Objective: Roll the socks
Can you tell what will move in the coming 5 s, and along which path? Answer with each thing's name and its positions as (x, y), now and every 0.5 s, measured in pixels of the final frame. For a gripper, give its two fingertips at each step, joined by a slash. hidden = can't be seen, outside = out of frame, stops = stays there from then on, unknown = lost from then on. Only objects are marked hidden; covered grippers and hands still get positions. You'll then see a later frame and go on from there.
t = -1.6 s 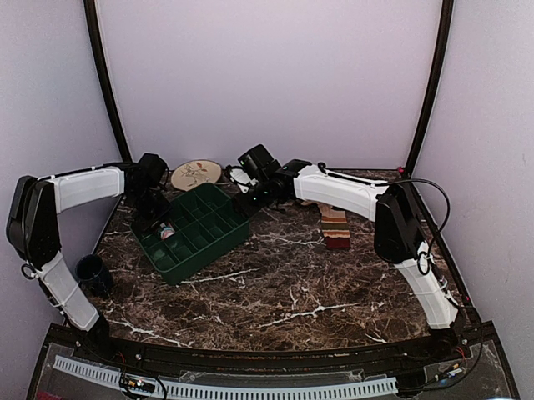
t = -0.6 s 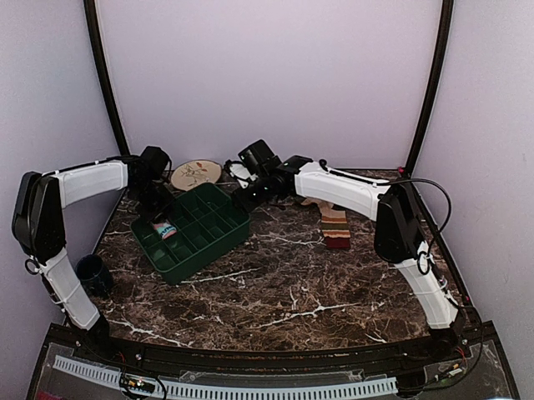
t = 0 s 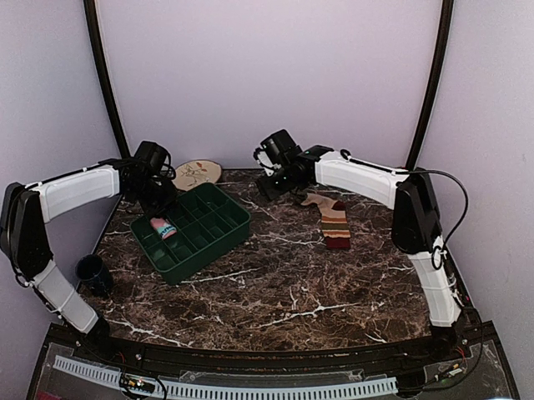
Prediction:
striped sock: (331, 218) (331, 218) (331, 219) (326, 226) (317, 234) (297, 245) (277, 256) (265, 262) hidden hidden hidden
robot's left gripper: (172, 211)/(178, 206) (199, 222)/(208, 221) (232, 245)/(241, 249) (237, 246)/(253, 254) (228, 244)/(255, 258) (213, 238)/(232, 254) (197, 247)/(223, 261) (175, 227)/(207, 229) (158, 225)/(192, 228) (152, 220)/(185, 226) (150, 221)/(183, 229)
robot's right gripper: (262, 192)/(280, 182) (315, 206)/(335, 197) (333, 230)/(353, 221) (337, 236)/(356, 229) (314, 260)/(335, 255) (261, 287)/(284, 282) (264, 288)/(288, 276) (252, 290)/(271, 270) (223, 297)/(240, 277) (225, 306)/(240, 289) (230, 301)/(238, 293)

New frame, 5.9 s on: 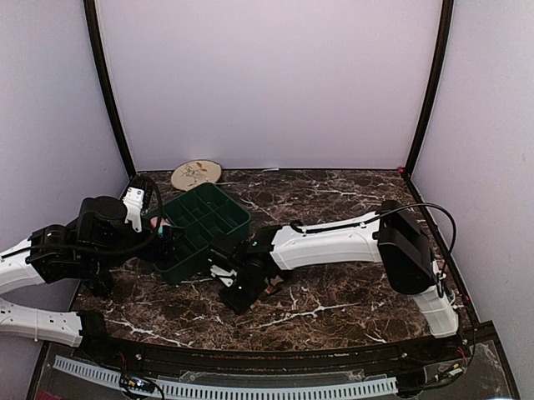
robot's left gripper: (151, 222)/(184, 231) (154, 221)/(188, 232) (171, 223)/(205, 237) (190, 226)/(223, 242) (210, 231)/(241, 248) (232, 249)/(260, 270) (238, 261)/(263, 281) (230, 266)/(257, 285) (229, 269)/(256, 286) stops
robot's right gripper: (234, 309)/(234, 309) (211, 313)/(211, 313) (238, 268)/(238, 268) (259, 247)/(259, 247) (271, 250)/(271, 250) (277, 249)/(277, 249) (281, 251)/(281, 251) (282, 251)/(286, 250) (289, 235)/(296, 236) (270, 264)/(270, 264) (254, 271)/(254, 271)

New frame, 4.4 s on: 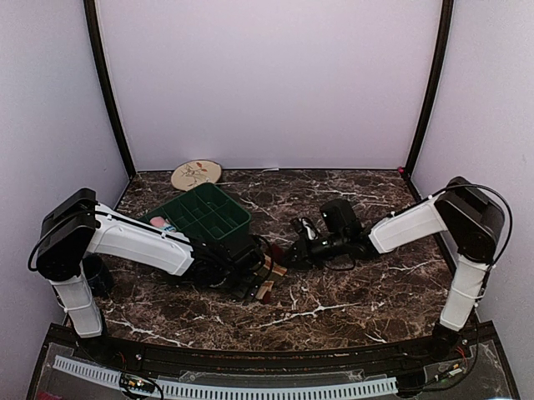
robot's left gripper: (229, 272)/(256, 287) (230, 273)/(256, 288) (229, 275)/(256, 290) (234, 279)/(260, 292) (234, 279)/(260, 292) (231, 277)/(260, 291) (228, 260)/(259, 275) (211, 200)/(240, 216) (196, 209)/(230, 227) (182, 221)/(216, 234) (177, 228)/(210, 241)
robot's right gripper: (278, 263)/(278, 263) (257, 270)/(257, 270) (255, 276)/(255, 276) (260, 259)/(260, 259) (264, 250)/(264, 250) (270, 238)/(274, 239) (275, 224)/(298, 222) (292, 205)/(321, 200) (266, 285)/(286, 266) (261, 310)/(277, 287) (259, 305)/(273, 281)

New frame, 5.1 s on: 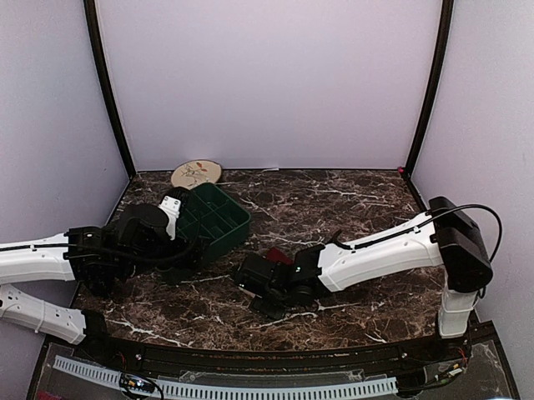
striped sock: (267, 276) (267, 276) (267, 276) (265, 277) (263, 280) (263, 283) (272, 284) (278, 283) (280, 281) (283, 282) (285, 284)
robot's left gripper: (177, 229)/(209, 241) (176, 229)/(209, 241) (176, 227)/(209, 239) (176, 230)/(209, 242) (180, 237)/(210, 255) (207, 254)/(229, 284) (225, 260)/(241, 294) (247, 269)/(254, 301) (258, 284)/(259, 299) (262, 282)/(262, 306) (270, 281)/(270, 300)
robot's right gripper: (260, 305)/(273, 281) (263, 308)/(274, 286) (264, 305)/(272, 289) (264, 302)/(266, 297) (263, 304)/(265, 302) (267, 309)/(267, 309) (276, 307)/(277, 307) (281, 305)/(282, 305) (281, 304)/(282, 304) (288, 305)/(288, 305) (288, 305)/(288, 306)

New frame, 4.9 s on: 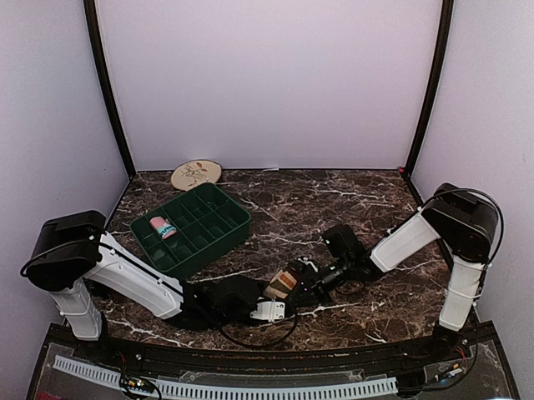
striped sock: (285, 283) (288, 285) (289, 286) (290, 287) (290, 287) (291, 287) (292, 287) stops
robot's left gripper: (268, 282)/(268, 302) (273, 282)/(273, 296) (271, 285)/(270, 303) (277, 283)/(276, 302) (273, 282)/(273, 301) (273, 284)/(273, 298) (274, 286)/(273, 305) (278, 287)/(278, 306) (284, 289)/(284, 308) (282, 285)/(283, 306) (280, 286)/(281, 306)
robot's right gripper: (286, 303)/(286, 304) (292, 308)/(292, 309) (292, 307)/(292, 307) (293, 307)/(293, 307) (293, 307)/(293, 308) (293, 307)/(293, 307) (293, 306)/(293, 307) (294, 308)/(294, 308) stops

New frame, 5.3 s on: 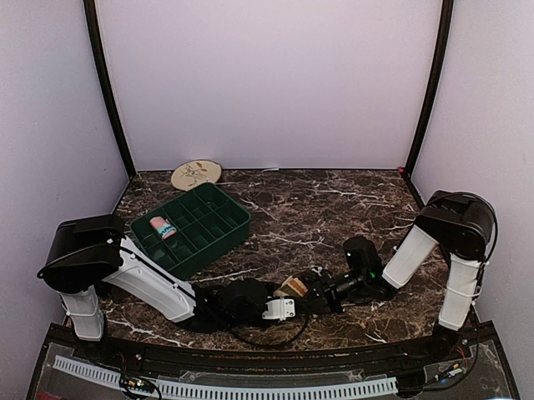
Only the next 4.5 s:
robot's left gripper: (278, 286)/(280, 306) (276, 285)/(279, 305) (275, 298)/(275, 299) (274, 294)/(275, 300) (272, 284)/(274, 303) (274, 288)/(276, 308) (278, 286)/(280, 306) (281, 299)/(282, 302) (280, 301)/(280, 303) (280, 309)/(280, 311)
robot's right gripper: (297, 309)/(297, 310) (300, 311)/(300, 311) (301, 311)/(301, 312) (301, 311)/(301, 311) (299, 309)/(300, 309) (298, 306)/(298, 307) (299, 306)/(299, 306) (301, 307)/(301, 307) (296, 307)/(296, 307) (304, 308)/(311, 312)

